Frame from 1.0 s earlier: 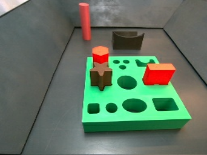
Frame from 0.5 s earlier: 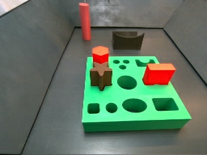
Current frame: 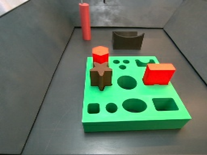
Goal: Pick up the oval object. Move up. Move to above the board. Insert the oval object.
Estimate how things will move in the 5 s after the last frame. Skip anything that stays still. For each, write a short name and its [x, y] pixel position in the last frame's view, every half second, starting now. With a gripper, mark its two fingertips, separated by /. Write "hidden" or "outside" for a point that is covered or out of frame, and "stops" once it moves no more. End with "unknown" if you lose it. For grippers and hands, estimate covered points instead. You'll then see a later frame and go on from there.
red oval peg: [85, 21] [85, 21] [85, 21] [86, 21] [85, 17] [85, 13] [84, 11] hidden hidden [87, 2] [92, 5]
gripper: [105, 3]/[85, 4] [96, 6]/[79, 8] [90, 10]/[81, 11] [89, 10]/[82, 11] [88, 10]/[81, 11] [88, 3]/[81, 3] outside outside outside outside outside

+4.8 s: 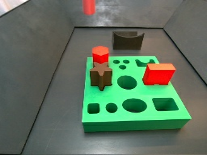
red oval peg: [89, 4] [98, 7] [100, 7] [102, 8] [102, 7] [102, 6] [106, 12] [114, 19] [127, 27] [142, 38] [146, 55]
gripper: outside outside outside outside outside outside outside outside outside [157, 12]/[145, 6] [156, 45]/[146, 36]

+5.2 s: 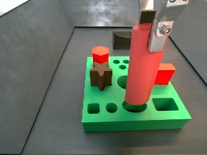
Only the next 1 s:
red oval peg: [145, 64] [142, 71] [140, 77]
gripper: [155, 48]/[145, 39] [151, 61]/[141, 50] [148, 64]/[140, 53]

